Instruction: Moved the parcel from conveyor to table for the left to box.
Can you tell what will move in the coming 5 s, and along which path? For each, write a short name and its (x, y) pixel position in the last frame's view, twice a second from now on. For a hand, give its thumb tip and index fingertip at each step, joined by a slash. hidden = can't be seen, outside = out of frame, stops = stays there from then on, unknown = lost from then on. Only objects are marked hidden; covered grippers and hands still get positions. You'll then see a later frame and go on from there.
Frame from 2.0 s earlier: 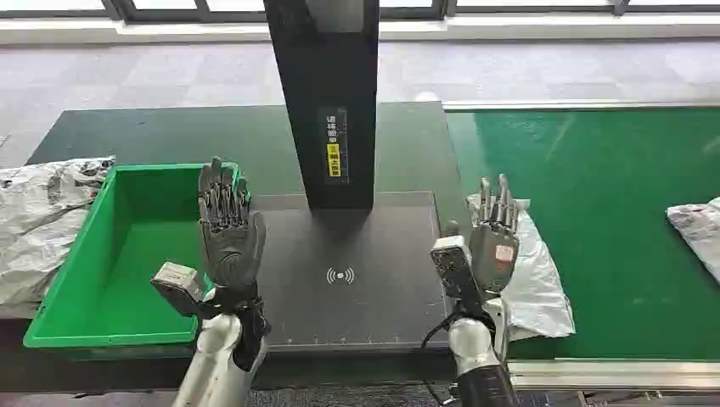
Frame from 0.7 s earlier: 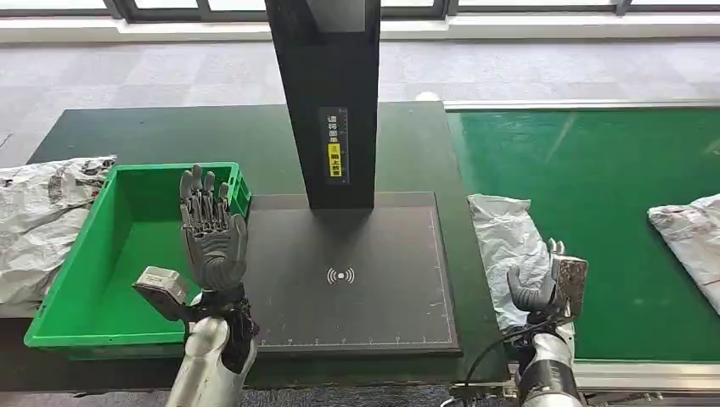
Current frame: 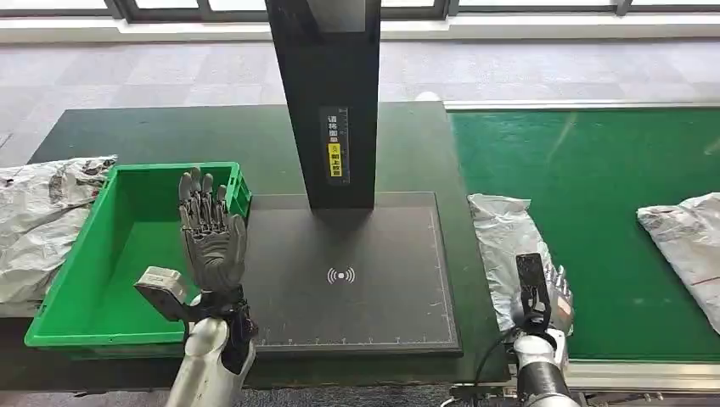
plain grey plastic parcel: (519, 270) (513, 268) (506, 268) (493, 261) (495, 227) (416, 225) (368, 243) (349, 264) (350, 273) (353, 274) (361, 275)
white parcel with red logo and stripe: (701, 259) (698, 262) (692, 263) (677, 257) (678, 262) (674, 263) (670, 264) (663, 264) (655, 264) (650, 264) (645, 264)
left robot hand: (237, 216)/(223, 186) (234, 217)/(218, 186) (231, 218)/(215, 186) (226, 217)/(212, 187) (226, 218)/(213, 187) (229, 220)/(214, 189) (235, 223)/(221, 194) (240, 224)/(227, 196) (262, 229)/(245, 198) (314, 246)/(298, 205) (379, 275)/(370, 222)
right robot hand: (516, 292)/(547, 261) (506, 290)/(532, 263) (499, 286)/(524, 268) (467, 270)/(488, 256) (491, 244)/(512, 237) (439, 233)/(461, 225) (398, 237)/(419, 226) (381, 240)/(405, 206) (389, 233)/(412, 192) (424, 221)/(457, 184) (479, 208)/(552, 172)

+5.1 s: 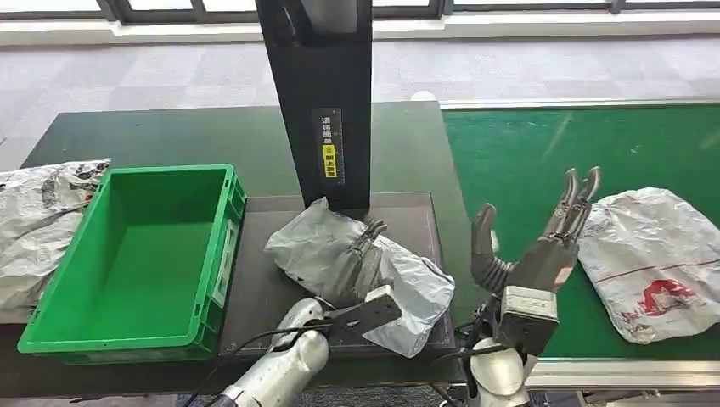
plain grey plastic parcel: (362, 275) (379, 288) (362, 299) (337, 291) (312, 284) (309, 282) (310, 282) (308, 282) (309, 283) (311, 283) (316, 293)
white parcel with red logo and stripe: (645, 264) (638, 264) (631, 264) (627, 265) (622, 265) (617, 265) (611, 265) (604, 265) (596, 265) (586, 267) (576, 268)
left robot hand: (391, 281)/(385, 225) (413, 309)/(409, 278) (411, 308)/(399, 281) (360, 250)/(345, 235) (309, 193)/(290, 188) (324, 212)/(309, 192) (344, 247)/(333, 206) (347, 269)/(337, 217) (347, 274)/(348, 224) (350, 271)/(351, 228) (351, 270)/(348, 236)
right robot hand: (489, 206)/(571, 170) (505, 205)/(585, 172) (509, 211)/(584, 180) (502, 210)/(575, 177) (495, 208)/(567, 174) (480, 201)/(547, 163) (472, 199)/(536, 159) (477, 205)/(539, 167) stops

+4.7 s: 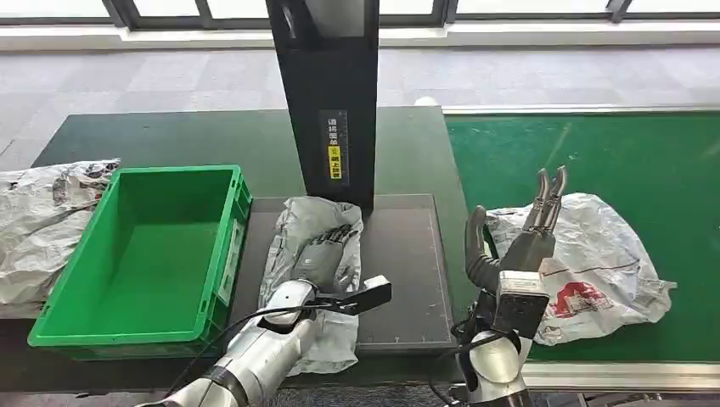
plain grey plastic parcel: (312, 283) (319, 299) (314, 282) (287, 229) (238, 204) (169, 198) (132, 208) (138, 209) (163, 213) (174, 215) (175, 215)
white parcel with red logo and stripe: (583, 268) (572, 268) (564, 267) (558, 266) (555, 266) stops
white parcel with red and black print: hidden hidden (716, 234) (715, 236) (713, 239) (711, 241) (709, 244) (707, 247) (705, 250) (703, 255) (701, 259)
left robot hand: (352, 270)/(352, 230) (350, 270)/(344, 240) (337, 241)/(324, 222) (308, 188)/(288, 178) (258, 168)/(233, 162) (173, 157)/(145, 155) (110, 167)/(79, 165) (102, 173)/(30, 145) (103, 174)/(28, 140) (111, 178)/(42, 144) (169, 187)/(141, 152)
right robot hand: (480, 207)/(543, 170) (476, 212)/(536, 173) (473, 215)/(530, 176) (471, 217)/(530, 178) (470, 219)/(529, 179) (466, 221)/(523, 183) (461, 222)/(517, 182) (466, 224)/(517, 184) (484, 227)/(529, 187) (497, 233)/(536, 193) (528, 256)/(567, 223)

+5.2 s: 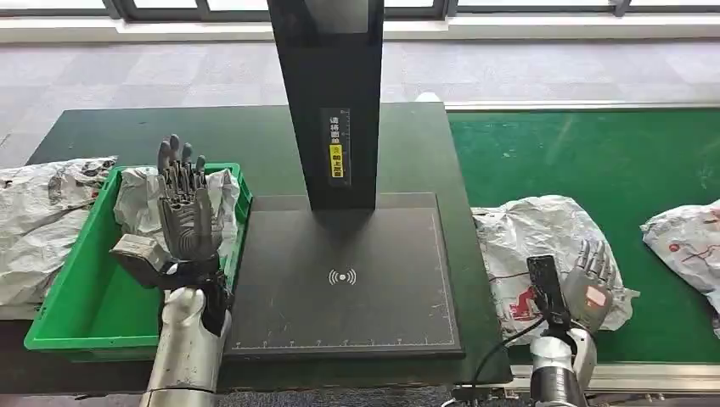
white parcel with red logo and stripe: (549, 266) (545, 268) (541, 270) (536, 275) (596, 266) (551, 191) (473, 220) (395, 248) (344, 279) (376, 275) (403, 272)
white parcel with red and black print: (700, 261) (696, 263) (693, 264) (690, 265) (704, 266) (695, 266) (685, 267) (674, 267) (665, 268) (658, 268) (652, 268)
left robot hand: (204, 191)/(201, 156) (224, 196)/(219, 159) (244, 201)/(236, 161) (246, 209)/(237, 170) (253, 212)/(246, 173) (260, 216)/(252, 178) (265, 219)/(257, 182) (270, 223)/(262, 186) (274, 225)/(266, 189) (315, 242)/(306, 197) (379, 291)/(387, 234)
right robot hand: (546, 270)/(586, 241) (538, 291)/(573, 261) (531, 311)/(559, 281) (533, 309)/(559, 286) (587, 309)/(618, 282) (550, 243)/(593, 229) (483, 258)/(515, 232) (417, 273)/(437, 235) (377, 286)/(394, 241) (435, 260)/(469, 221) (485, 235)/(530, 204)

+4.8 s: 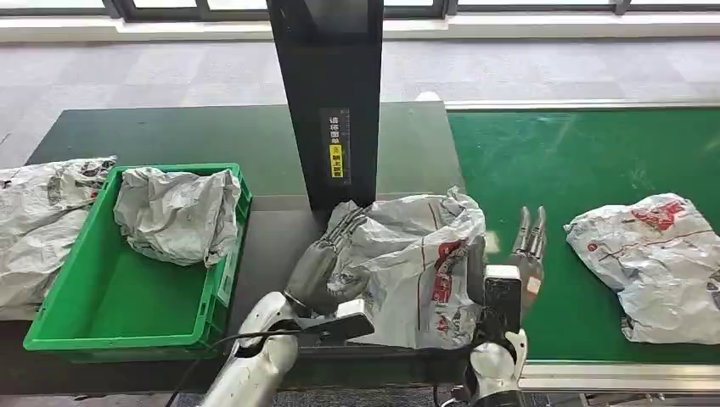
white parcel with red logo and stripe: (403, 270) (403, 275) (407, 280) (385, 274) (279, 157) (180, 146) (137, 173) (150, 199) (167, 195) (185, 192) (199, 189)
white parcel with red and black print: (655, 268) (648, 268) (642, 268) (636, 268) (630, 269) (623, 269) (616, 269) (609, 269) (601, 269) (593, 270) (586, 270)
left robot hand: (368, 273)/(369, 211) (395, 317)/(413, 268) (401, 326)/(411, 293) (380, 296)/(379, 265) (250, 214)/(221, 190) (171, 208)/(116, 197) (129, 202)/(93, 200) (135, 218)/(90, 206) (148, 210)/(94, 187) (161, 202)/(97, 168) (171, 195)/(102, 152)
right robot hand: (479, 237)/(525, 208) (494, 230)/(538, 199) (496, 232)/(541, 200) (512, 237)/(561, 206) (511, 236)/(560, 206) (509, 236)/(559, 205) (502, 238)/(552, 206) (499, 238)/(548, 205) (497, 238)/(545, 204) (495, 237)/(541, 203) (493, 236)/(538, 203)

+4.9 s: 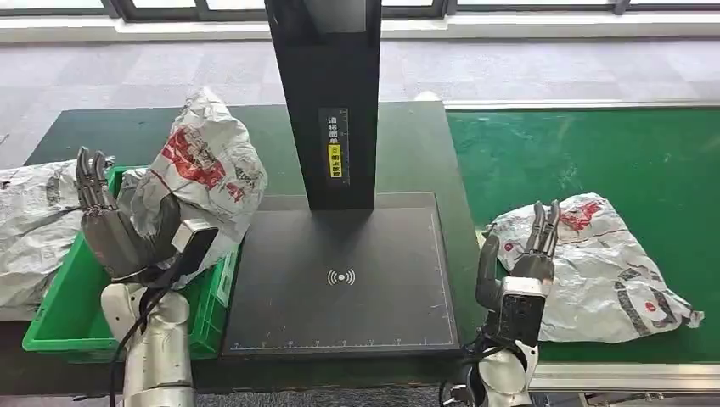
white parcel with red logo and stripe: (199, 189) (198, 191) (196, 193) (196, 193) (185, 197) (173, 204) (166, 209) (176, 208) (183, 209) stops
white parcel with red and black print: (587, 270) (580, 270) (573, 270) (567, 270) (561, 270) (560, 270) (560, 270) (560, 270) (560, 270) (558, 270) (552, 269)
left robot hand: (171, 196)/(100, 153) (171, 193)/(107, 148) (172, 190)/(114, 144) (172, 189)/(117, 142) (160, 203)/(102, 165) (148, 219)/(87, 187) (141, 228)/(80, 196) (157, 237)/(111, 186) (203, 232)/(155, 185) (206, 220)/(162, 186) (208, 226)/(172, 187)
right robot hand: (493, 236)/(539, 202) (492, 237)/(537, 203) (491, 238)/(535, 204) (490, 238)/(534, 205) (487, 238)/(532, 206) (487, 241)/(531, 208) (492, 245)/(534, 211) (500, 246)/(544, 214) (528, 261)/(569, 225) (573, 289)/(611, 269) (565, 304)/(602, 280)

